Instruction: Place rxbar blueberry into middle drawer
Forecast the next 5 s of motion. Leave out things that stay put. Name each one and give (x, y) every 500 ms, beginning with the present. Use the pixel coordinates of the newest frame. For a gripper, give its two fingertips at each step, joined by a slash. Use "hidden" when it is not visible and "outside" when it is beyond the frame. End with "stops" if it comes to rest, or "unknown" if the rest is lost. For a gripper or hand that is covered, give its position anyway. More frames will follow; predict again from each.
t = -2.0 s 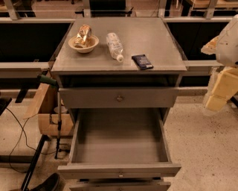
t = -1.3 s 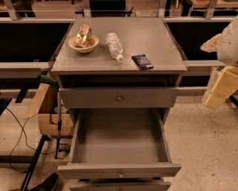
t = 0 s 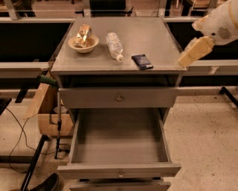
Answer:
white gripper with yellow fingers: (179, 67)/(180, 58) (167, 56)/(169, 51) (165, 54)/(165, 50) (153, 54)/(154, 50) (140, 54)/(143, 50) (128, 58)/(131, 53) (122, 62)/(126, 57) (121, 66)/(126, 59) (120, 68)/(126, 60) (125, 67)/(130, 59) (128, 66)/(133, 58)

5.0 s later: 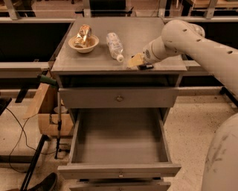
dark blue rxbar snack bar: (142, 62) (142, 62) (142, 63) (143, 64) (144, 60) (143, 60) (142, 64) (140, 67) (138, 69) (135, 93) (132, 115)
white gripper with yellow fingers: (128, 66)/(133, 58) (132, 64)/(138, 57) (134, 64)/(140, 57) (134, 64)/(140, 58) (137, 61)/(141, 55) (136, 61)/(140, 55) (136, 66)/(139, 59) (135, 69)/(138, 61) (132, 72)/(135, 63) (130, 96)/(132, 86) (127, 118)/(129, 108)

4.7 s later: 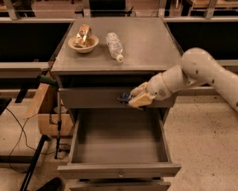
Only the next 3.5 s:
dark blue rxbar snack bar: (133, 101) (131, 122) (130, 129) (128, 130) (124, 135) (118, 141) (116, 146) (115, 149)
white gripper with yellow fingers: (129, 104)/(131, 94) (126, 125)/(128, 115) (125, 132)/(127, 122) (124, 132)/(126, 122) (119, 137)/(122, 128) (114, 143)/(117, 134) (111, 148)/(115, 140) (110, 151)/(114, 143)

